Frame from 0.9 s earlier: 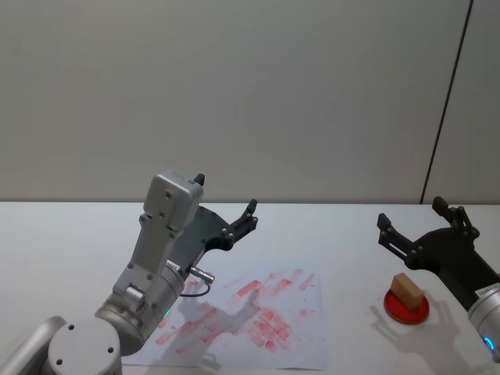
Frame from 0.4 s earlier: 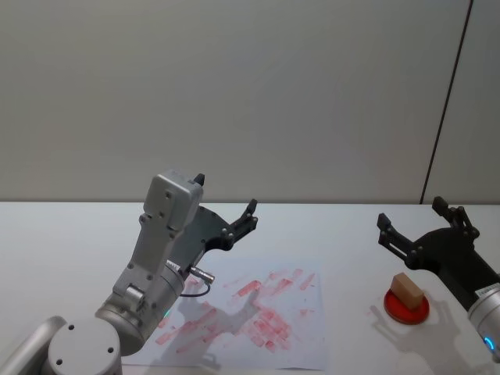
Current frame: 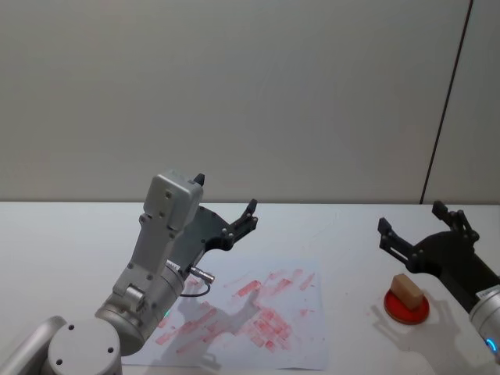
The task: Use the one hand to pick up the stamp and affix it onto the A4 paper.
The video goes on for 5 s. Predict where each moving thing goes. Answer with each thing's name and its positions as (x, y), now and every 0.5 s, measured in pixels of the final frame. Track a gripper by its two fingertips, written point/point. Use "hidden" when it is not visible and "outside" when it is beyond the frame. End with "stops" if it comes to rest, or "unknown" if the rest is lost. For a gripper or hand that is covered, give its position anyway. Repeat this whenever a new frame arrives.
wooden block stamp: (407, 291) (407, 291) (407, 291) (407, 291) (407, 291) (406, 291) (395, 279) (359, 273) (326, 283) (310, 291) (303, 299)
robot's right gripper: (384, 224)/(435, 207) (391, 254)/(438, 235) (397, 282)/(442, 263) (391, 290)/(434, 272) (388, 291)/(422, 277) (393, 289)/(408, 284) (388, 278)/(397, 273) (350, 270)/(359, 264) (315, 282)/(324, 276) (299, 290)/(308, 283) (294, 299)/(302, 292)

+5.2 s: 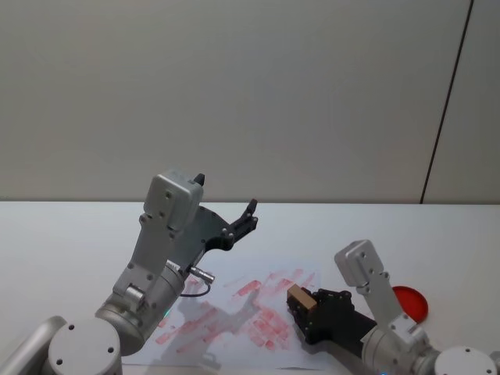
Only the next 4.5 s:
wooden block stamp: (302, 302) (301, 304) (304, 299) (322, 271) (364, 257) (394, 267) (407, 277) (410, 287) (411, 293) (411, 293)
robot's right gripper: (293, 301)/(301, 294) (292, 304)/(300, 298) (293, 304)/(301, 298) (312, 266)/(321, 260) (355, 254)/(365, 249) (386, 266)/(396, 262) (397, 274)/(407, 270) (399, 284)/(411, 279) (388, 288)/(419, 275) (383, 272)/(426, 252)

